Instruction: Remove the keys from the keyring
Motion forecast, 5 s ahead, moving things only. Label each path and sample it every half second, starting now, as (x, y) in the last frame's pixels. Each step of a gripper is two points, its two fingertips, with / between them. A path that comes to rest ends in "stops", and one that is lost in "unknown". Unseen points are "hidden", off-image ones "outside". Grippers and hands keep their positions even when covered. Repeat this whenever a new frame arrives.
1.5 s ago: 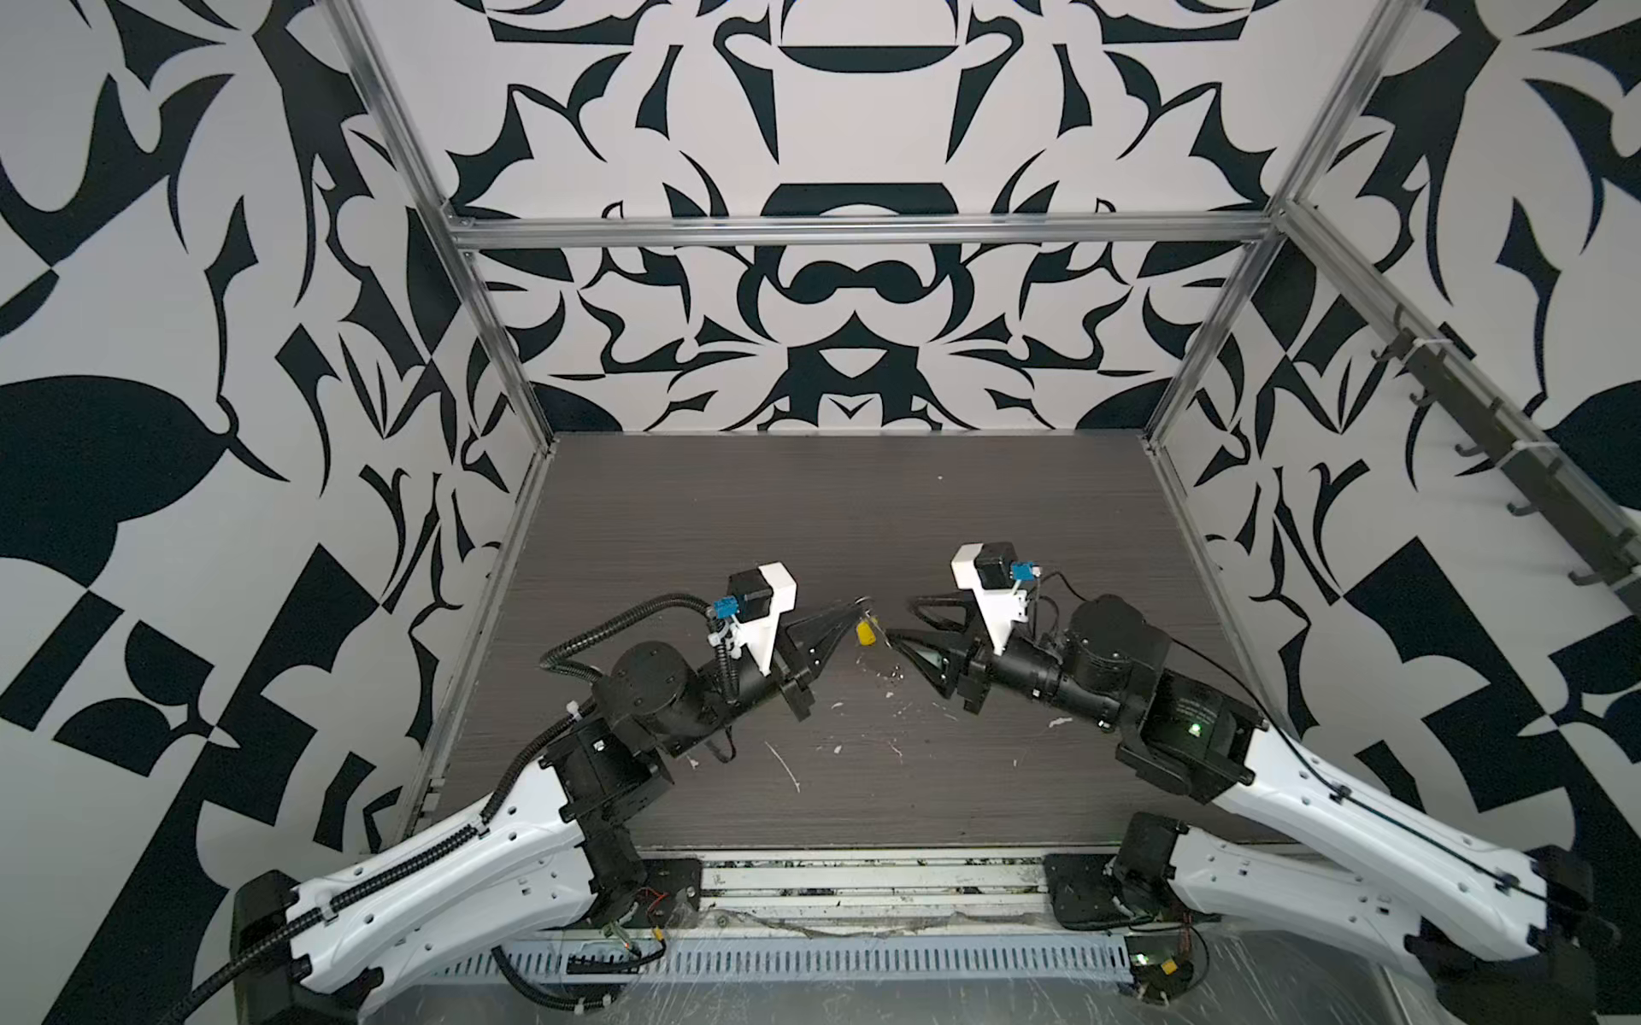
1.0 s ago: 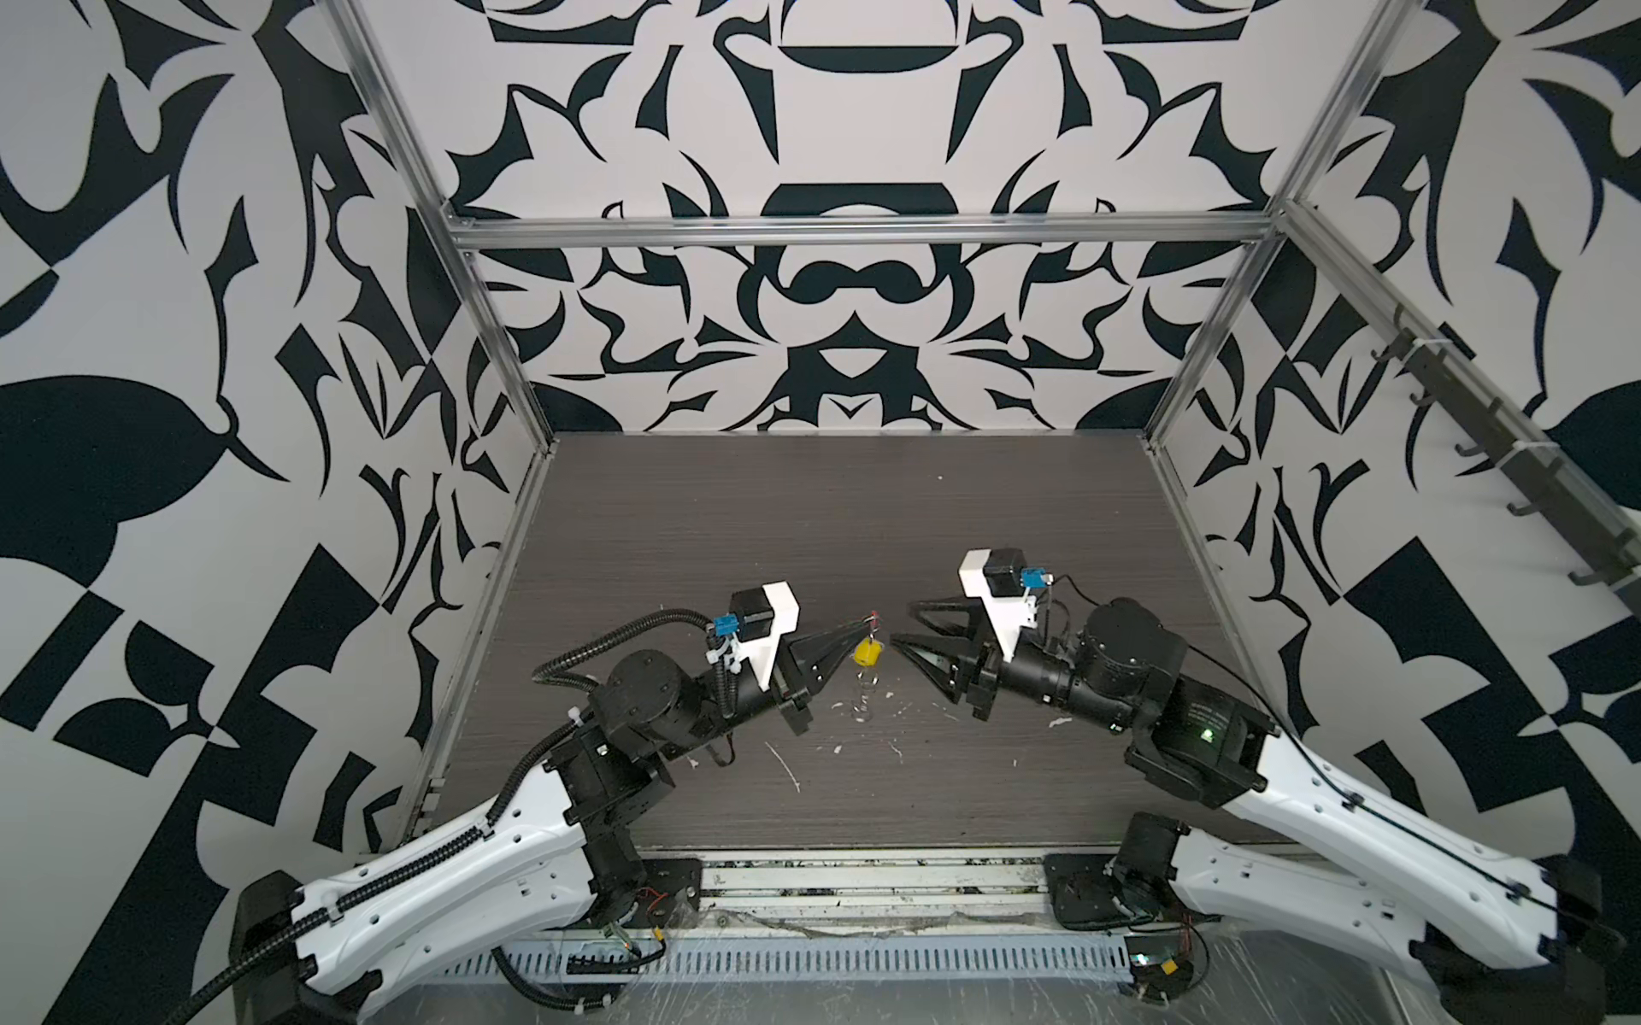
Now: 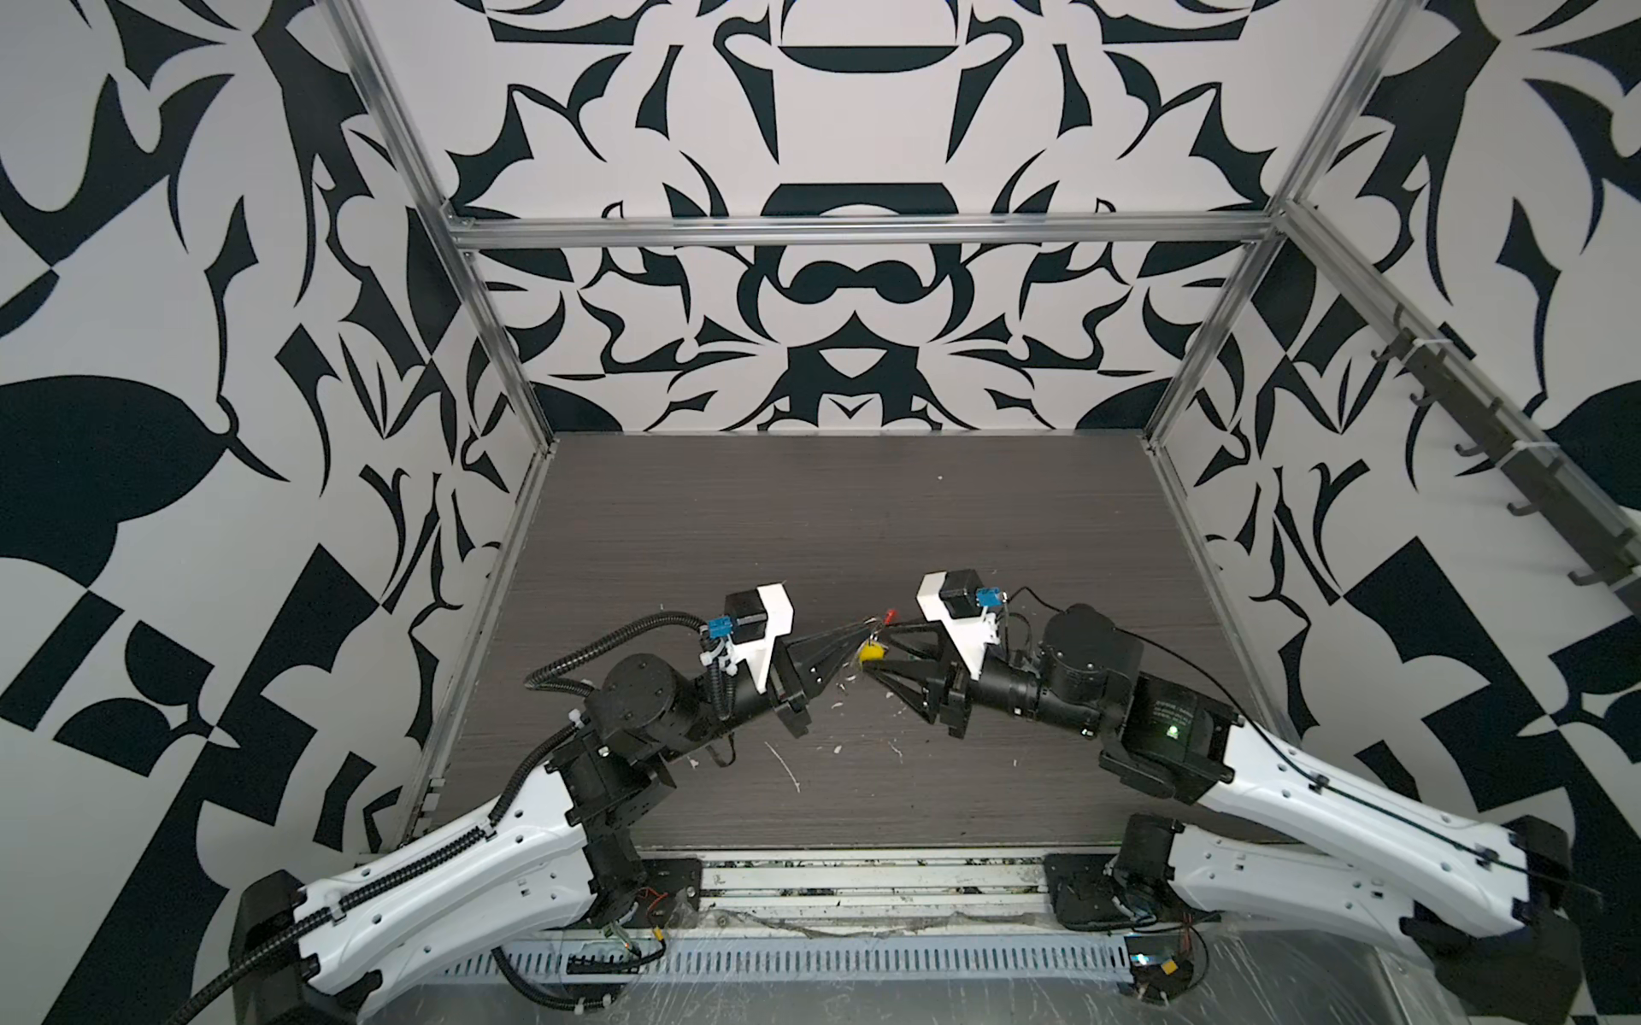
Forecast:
large metal keyring with red grip: (862, 659) (864, 660) (866, 661) (856, 653) (844, 651) (843, 656) (856, 675) (856, 670) (869, 682) (877, 711) (882, 723)
yellow-headed key: (872, 651) (869, 647) (867, 644) (870, 638) (873, 640) (876, 642) (883, 640) (888, 644) (890, 650) (892, 662) (897, 672)
robot's left gripper: (868, 627)/(868, 627) (870, 627)/(870, 627) (868, 623)/(868, 623) (856, 613)/(856, 613) (845, 612)/(846, 612) (842, 617)/(842, 617) (852, 631)/(852, 631) (853, 641)/(853, 641) (868, 660)/(868, 661) (875, 675)/(875, 675) (884, 689)/(884, 690)
robot's right gripper: (865, 665)/(878, 635) (858, 660)/(869, 633) (859, 644)/(864, 634) (863, 642)/(863, 641) (870, 633)/(871, 631) (874, 631)/(875, 630) (883, 634)/(883, 633) (884, 640)/(884, 639) (891, 649)/(891, 648) (890, 662)/(890, 660) (899, 675)/(899, 673)

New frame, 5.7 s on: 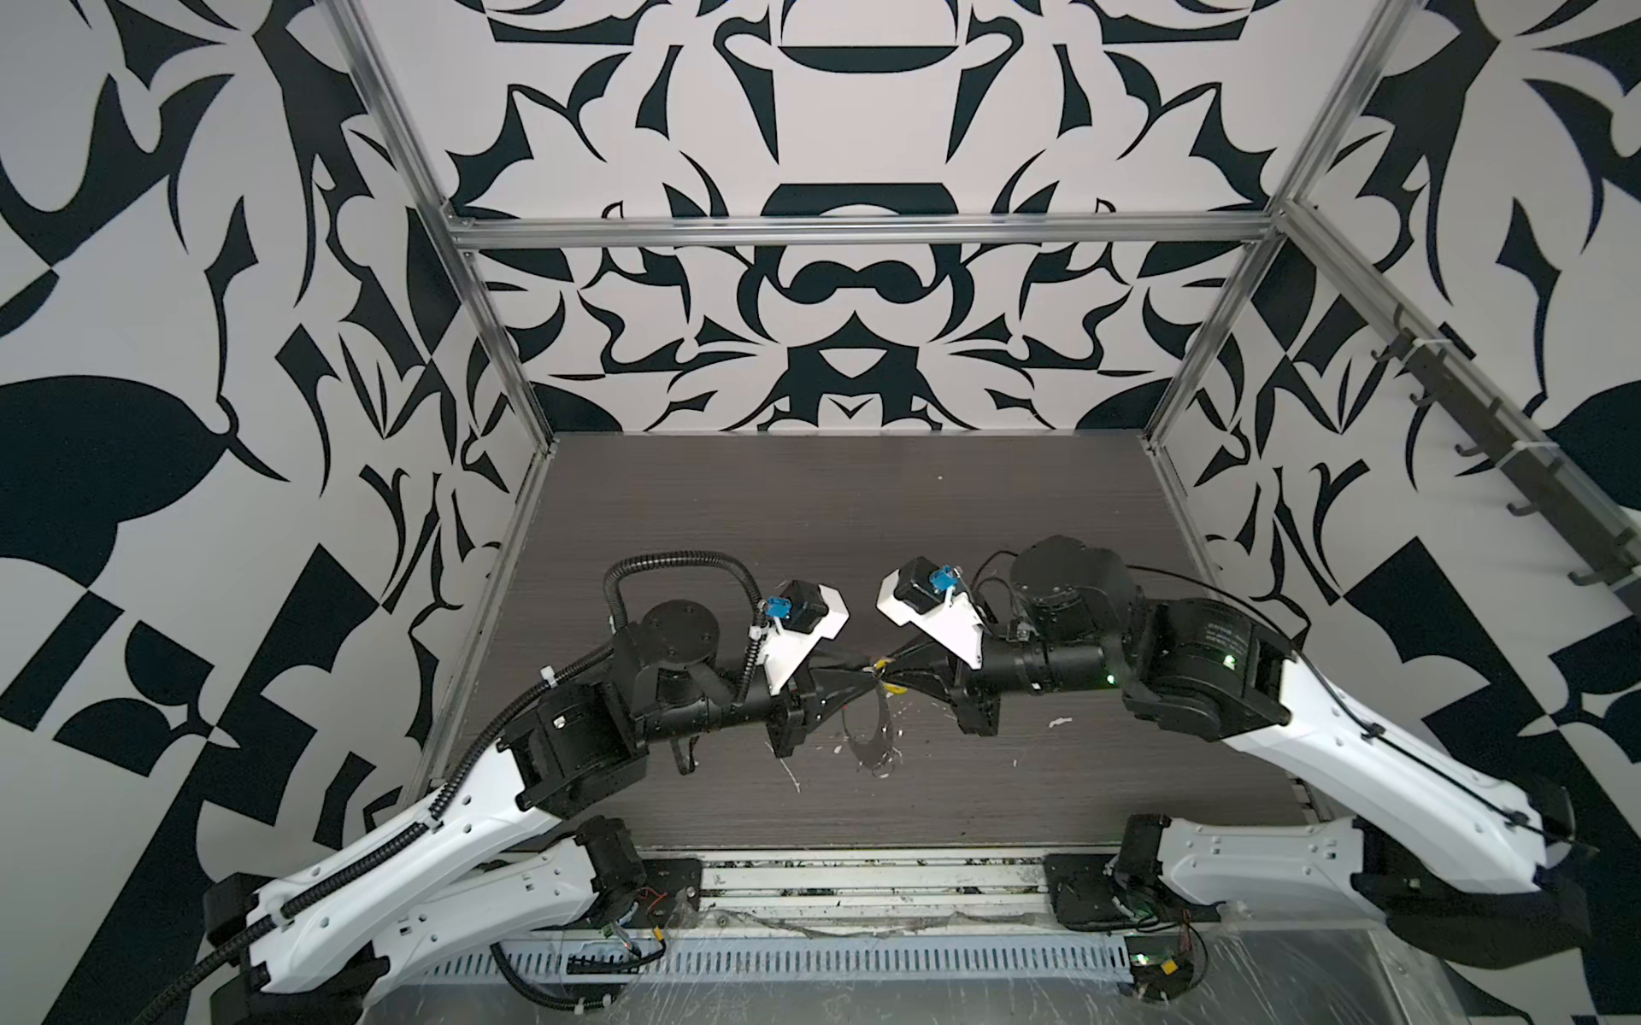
large metal keyring with red grip: (869, 725) (866, 706) (872, 682) (883, 648) (893, 639) (896, 635) (890, 633) (886, 630) (881, 628) stops
yellow-headed key: (887, 676) (881, 676) (877, 659) (872, 634) (875, 629) (874, 627) (866, 625) (862, 623) (857, 619) (849, 617) (844, 615)
robot's left gripper: (869, 663)/(877, 681) (831, 640)/(847, 667) (817, 638)/(836, 661) (835, 635)/(855, 658) (831, 628)/(852, 649) (846, 630)/(867, 653) (848, 618)/(869, 640) (850, 605)/(869, 626) (845, 596)/(865, 617) (835, 586)/(857, 606) (851, 594)/(863, 608)
robot's right gripper: (880, 674)/(881, 672) (874, 675)/(875, 674) (873, 643)/(873, 642) (869, 615)/(869, 614) (879, 613)/(880, 613) (876, 609)/(877, 609) (867, 608)/(868, 608) (864, 604)/(865, 605) (860, 601)/(861, 601) stops

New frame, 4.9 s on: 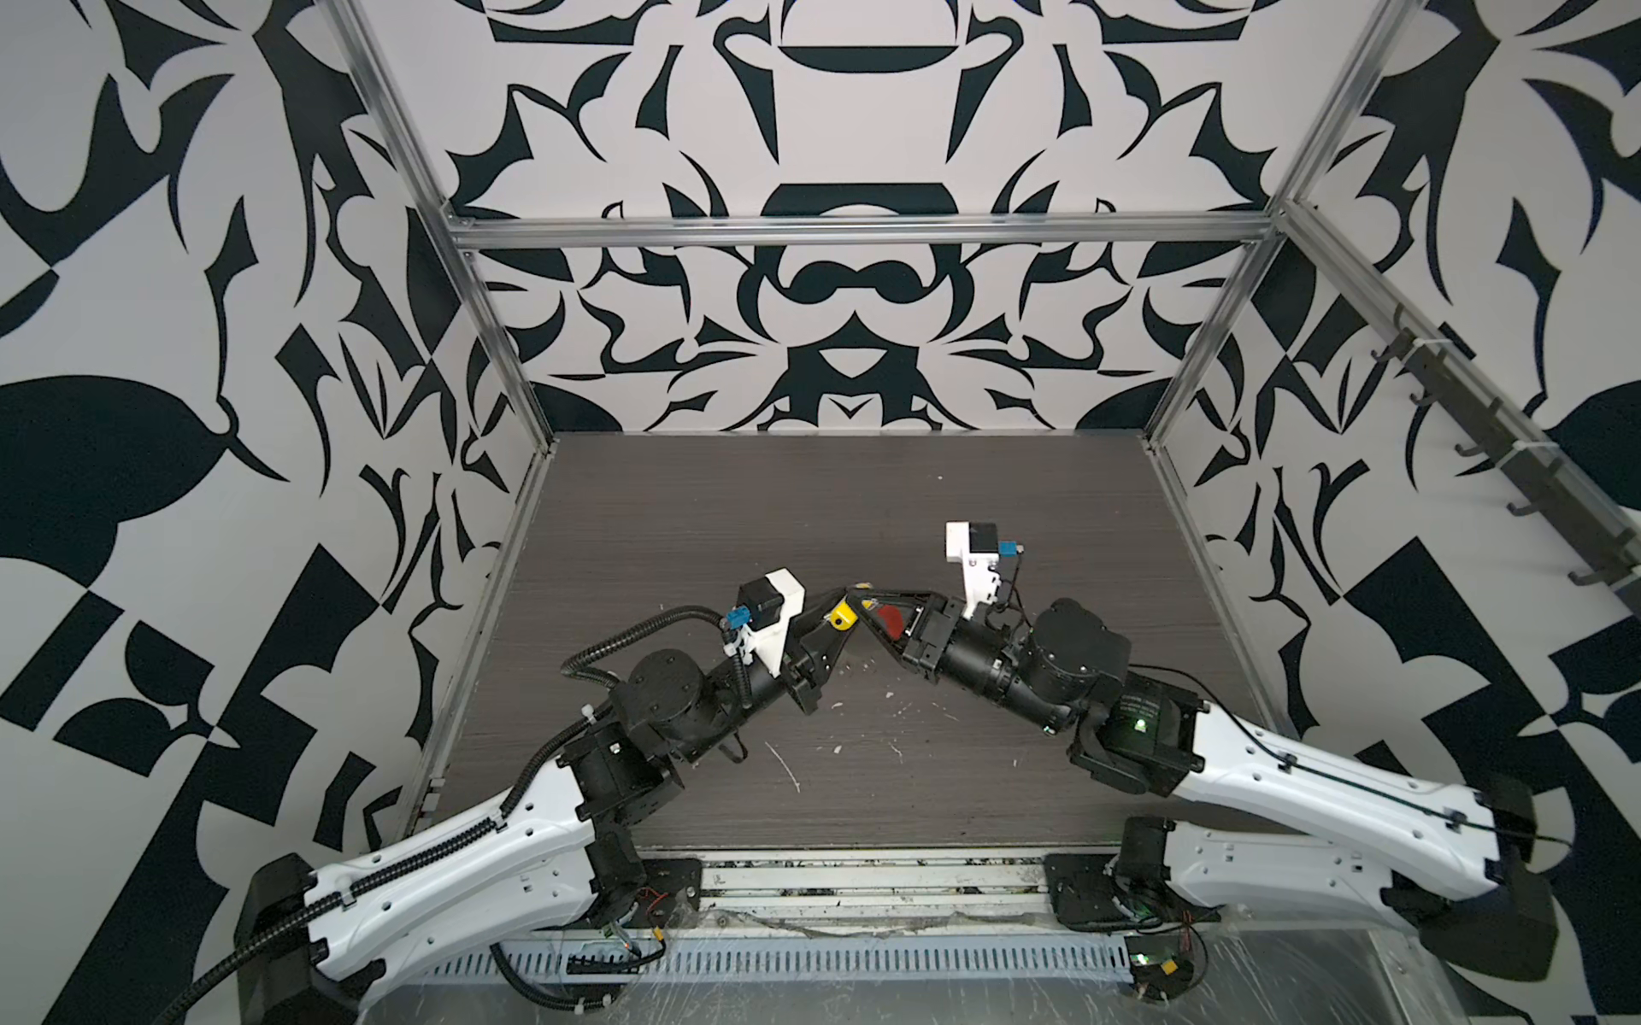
large metal keyring with red grip: (869, 625) (870, 625) (871, 625) (867, 625) (860, 625) (863, 625) (862, 629) (864, 643) (864, 664) stops
robot's left gripper: (846, 591)/(862, 608) (856, 599)/(863, 607) (856, 599)/(862, 605) (852, 597)/(866, 611) (857, 595)/(868, 607) (861, 598)/(866, 604) (865, 611)/(866, 612) (866, 634)/(867, 636) (862, 646)/(862, 647) stops

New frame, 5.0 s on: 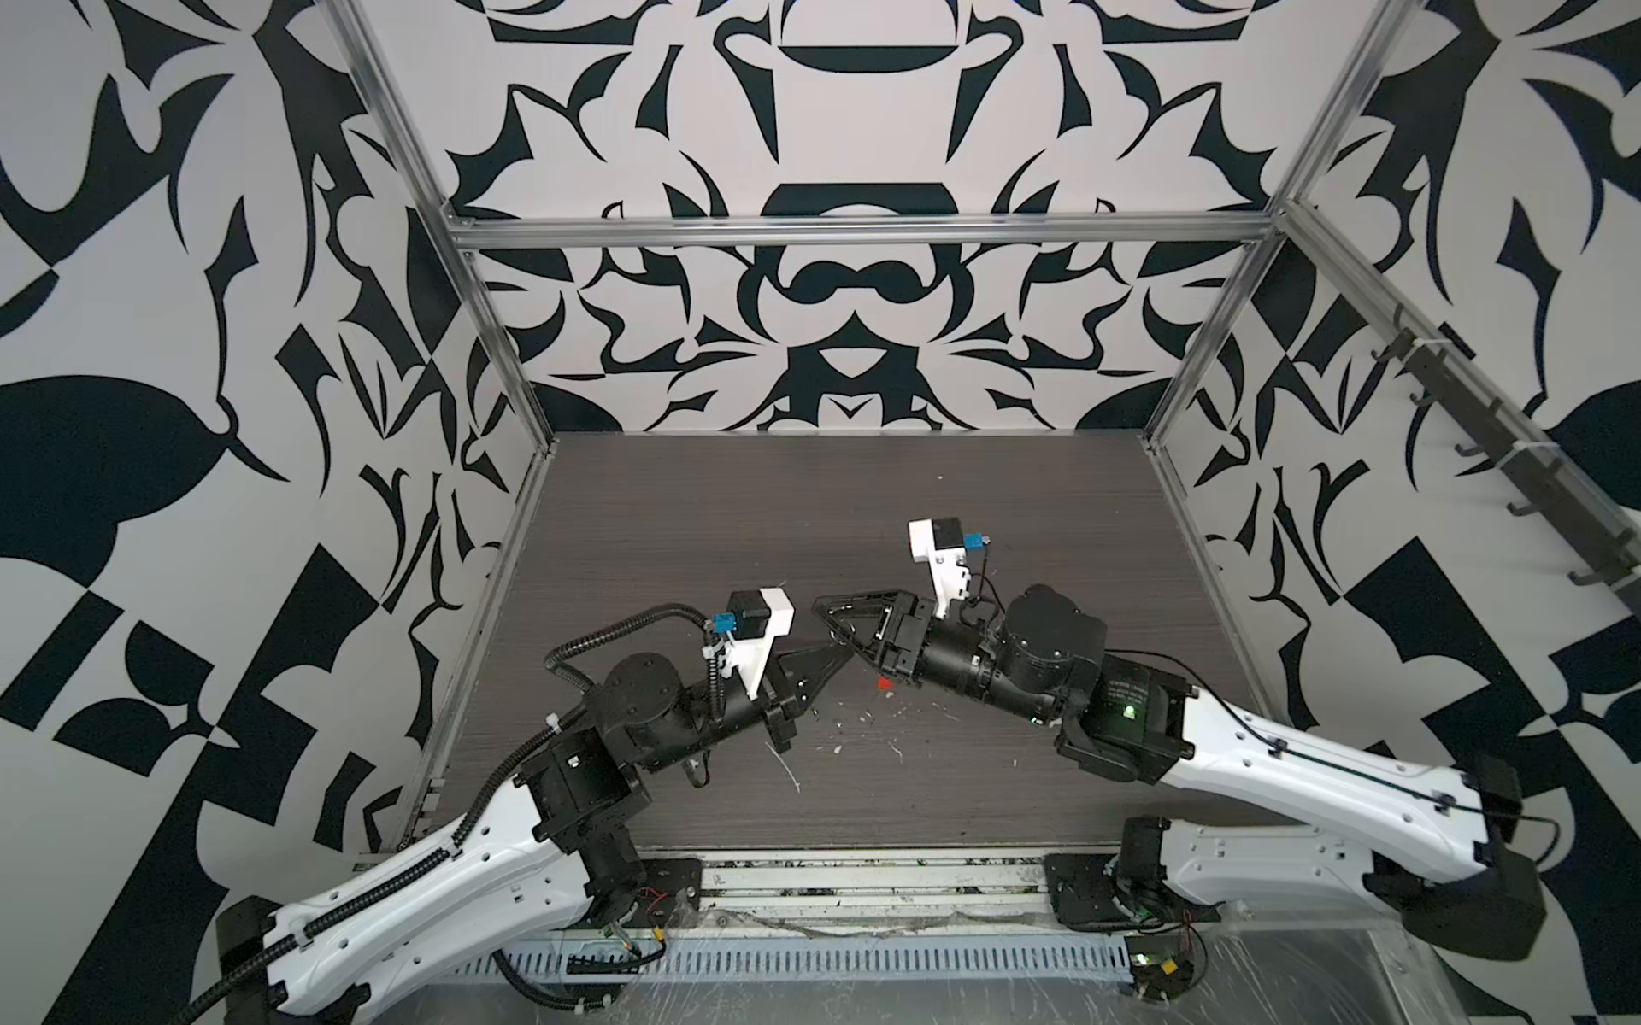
large metal keyring with red grip: (859, 671) (856, 690) (855, 696) (850, 709) (846, 728) (844, 735) stops
yellow-headed key: (846, 630) (848, 647) (849, 654) (861, 670) (860, 687) stops
robot's left gripper: (854, 651)/(855, 652) (857, 668)/(858, 670) (854, 670)/(854, 671) (854, 689)/(855, 690) (853, 709)/(853, 711) stops
robot's right gripper: (818, 600)/(827, 610) (811, 576)/(821, 587) (830, 561)/(841, 566) (873, 612)/(892, 590) (881, 686)/(896, 654) (873, 717)/(884, 684) (869, 709)/(876, 688) (873, 694)/(874, 691) stops

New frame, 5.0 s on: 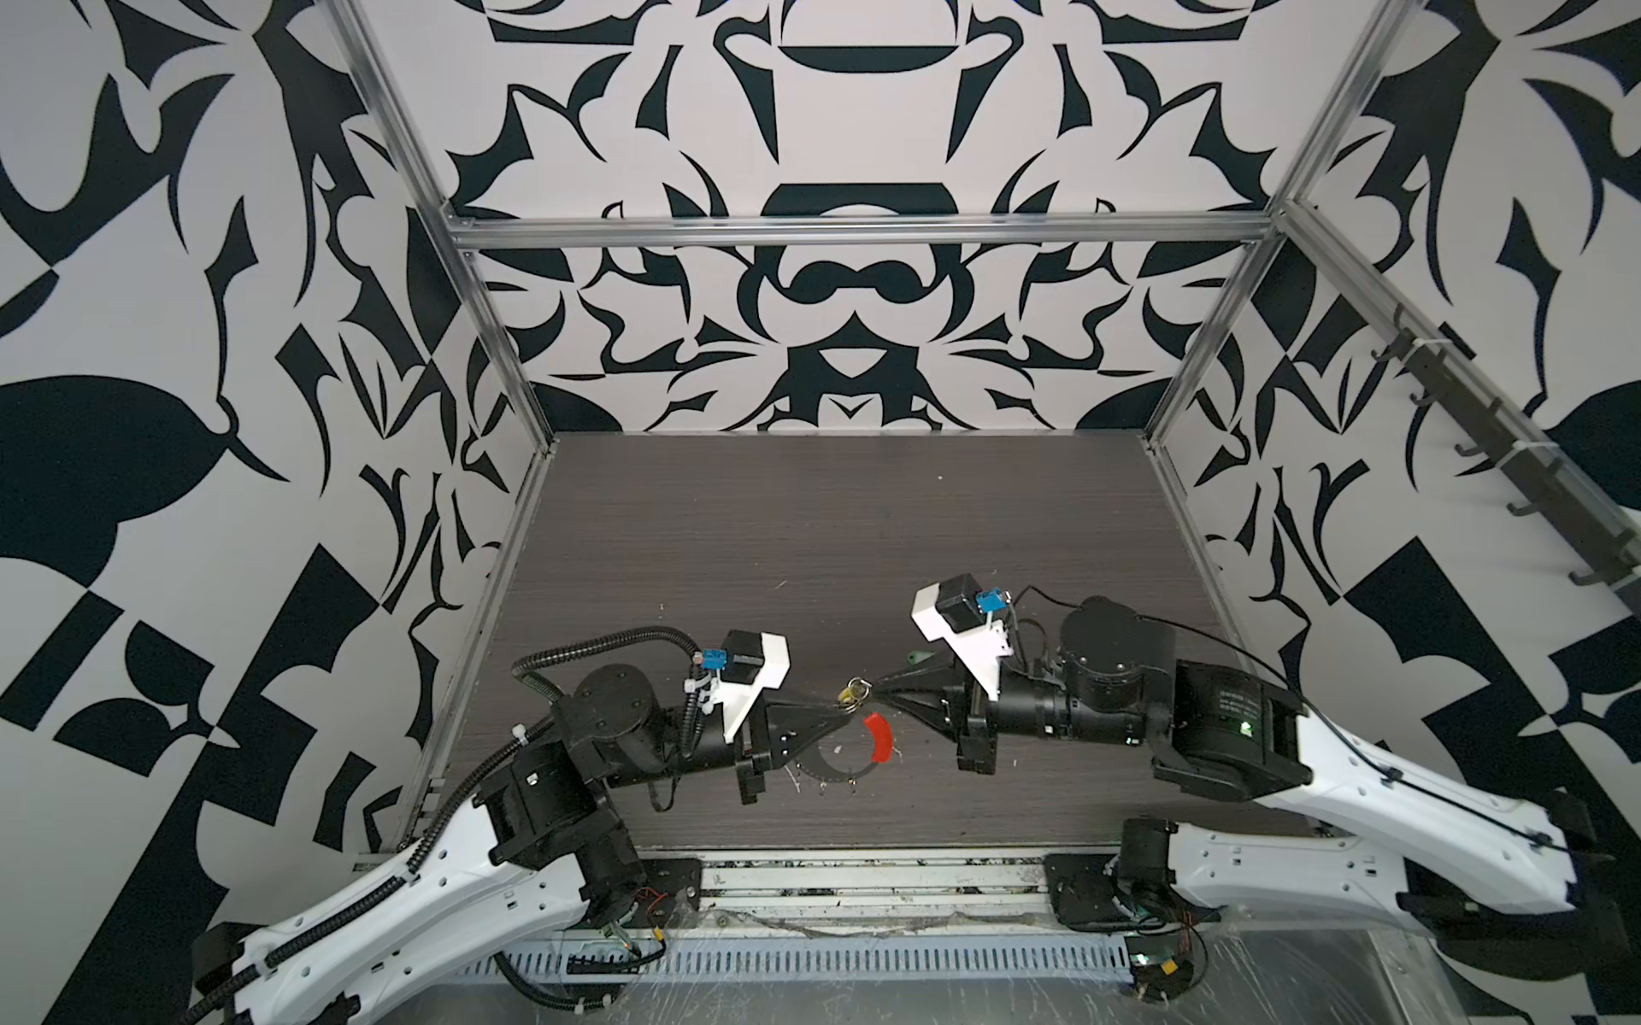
large metal keyring with red grip: (841, 741) (842, 743) (846, 751) (846, 761) (849, 774) (854, 802) (853, 806) (851, 802) (852, 791) (854, 748) (849, 748)
yellow-headed key: (851, 692) (849, 693) (849, 697) (841, 700) (851, 707) (872, 733) (870, 739) (872, 745) (876, 732) (891, 680) (874, 676)
robot's left gripper: (851, 712)/(851, 714) (850, 713)/(851, 715) (856, 721)/(856, 723) (855, 728)/(855, 729) (863, 737)/(863, 739) (873, 766)/(873, 768) (872, 768)/(872, 770) (868, 760)/(868, 762) (868, 756)/(868, 758) (831, 683)/(840, 711) (839, 671)/(846, 692)
robot's right gripper: (873, 691)/(873, 691) (872, 693)/(872, 693) (868, 694)/(868, 693) (866, 708)/(873, 683) (893, 726)/(899, 681) (876, 760)/(874, 710) (874, 756)/(872, 732) (870, 757)/(868, 735) (866, 738)/(866, 736) (883, 681)/(884, 680) (870, 681)/(871, 680)

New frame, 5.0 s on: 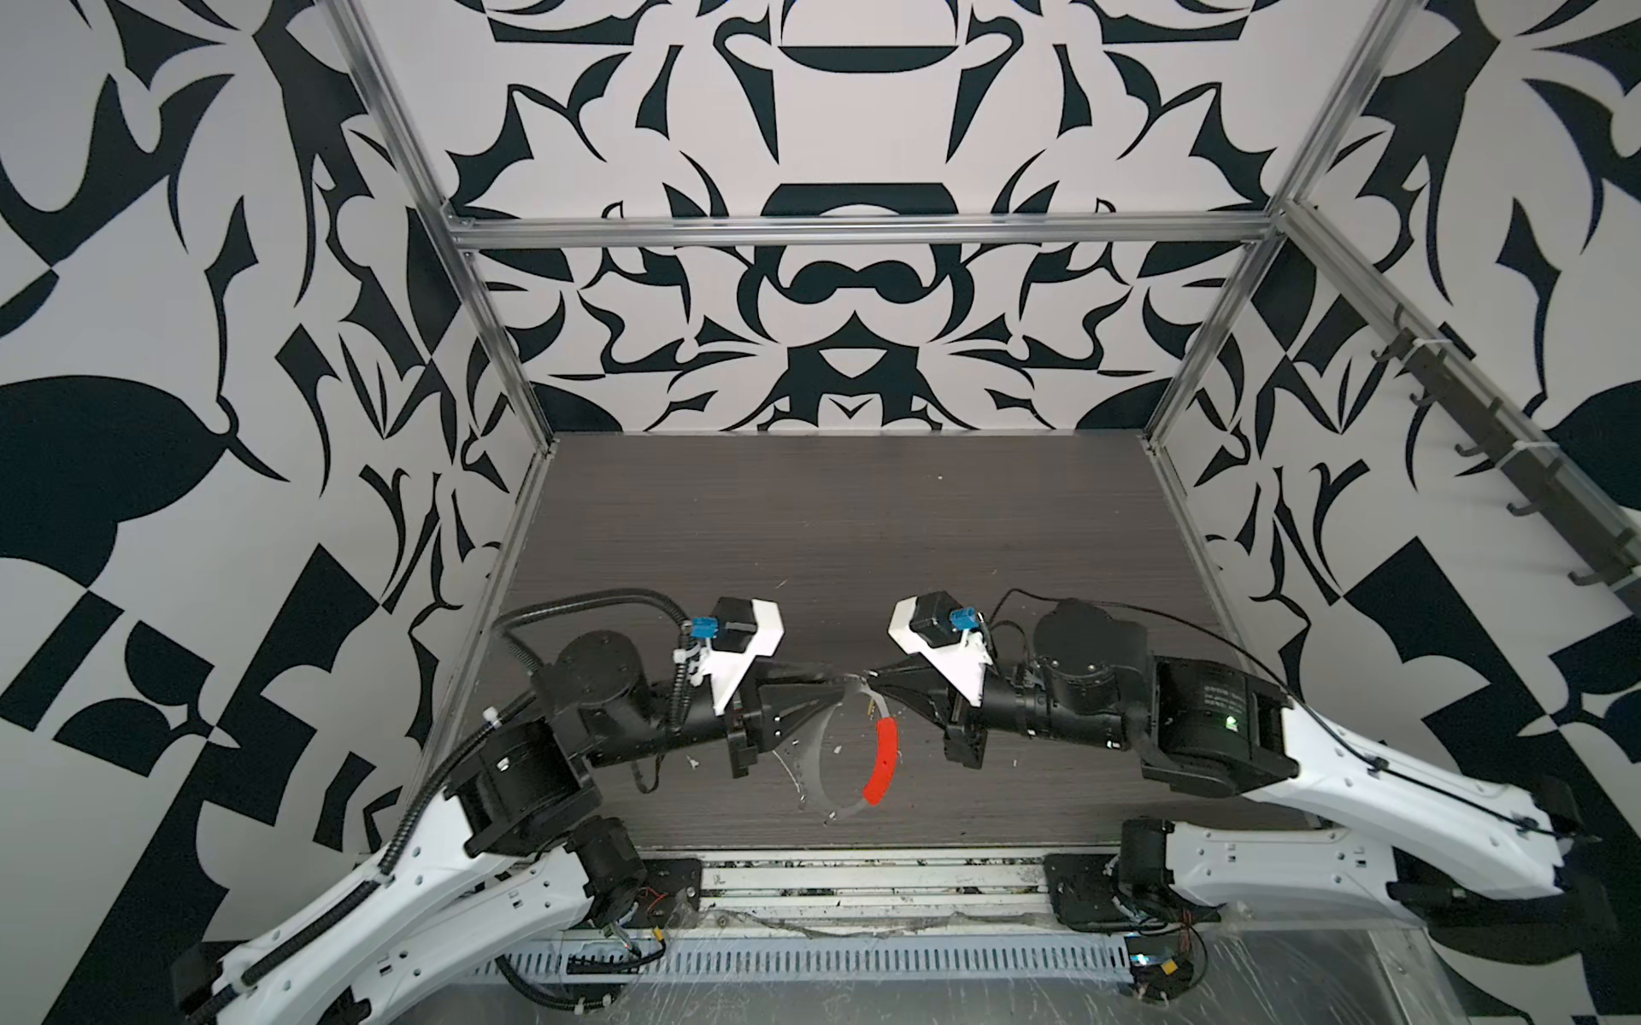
large metal keyring with red grip: (849, 748) (849, 765) (855, 781) (856, 790) (848, 769) (848, 729) stops
yellow-headed key: (874, 676) (877, 689) (883, 702) (885, 709) (878, 710) (910, 743) stops
robot's left gripper: (839, 671)/(846, 692) (862, 684)/(866, 704) (872, 708)/(873, 732) (875, 719)/(875, 721) (876, 701)/(876, 701) (863, 664)/(863, 664) (801, 633)/(824, 665) (795, 619)/(843, 666) (794, 642)/(838, 671) (839, 700)/(867, 710) (875, 735)/(903, 749)
robot's right gripper: (870, 681)/(871, 680) (869, 692)/(870, 691) (877, 708)/(877, 707) (877, 716)/(877, 714) (877, 706)/(879, 700) (883, 717)/(892, 677) (887, 712)/(904, 681) (895, 718)/(920, 698) (926, 706)/(952, 693) (949, 695)/(975, 686) (960, 701)/(986, 692)

